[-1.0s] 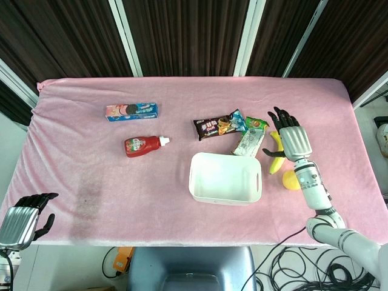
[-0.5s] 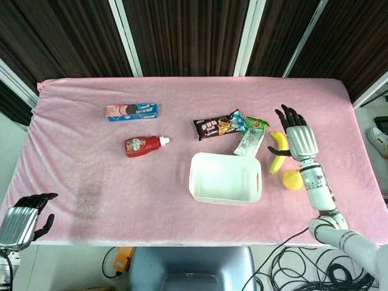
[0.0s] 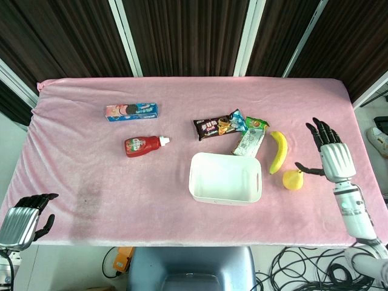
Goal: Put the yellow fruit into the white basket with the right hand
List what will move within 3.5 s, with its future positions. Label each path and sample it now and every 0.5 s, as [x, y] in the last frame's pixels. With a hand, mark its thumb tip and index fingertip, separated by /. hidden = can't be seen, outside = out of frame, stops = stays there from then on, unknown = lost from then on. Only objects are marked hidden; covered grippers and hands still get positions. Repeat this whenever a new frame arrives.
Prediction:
yellow pear: [293, 180] [293, 180] [294, 179] [288, 176] [271, 172] [247, 179] [240, 175] [235, 188]
right robot hand: [296, 163]/[306, 124] [303, 187]/[306, 148] [299, 189]/[300, 155] [285, 187]/[287, 160] [266, 185]/[269, 157] [244, 192]/[241, 164] [263, 201]/[262, 159] [298, 233]/[300, 190]

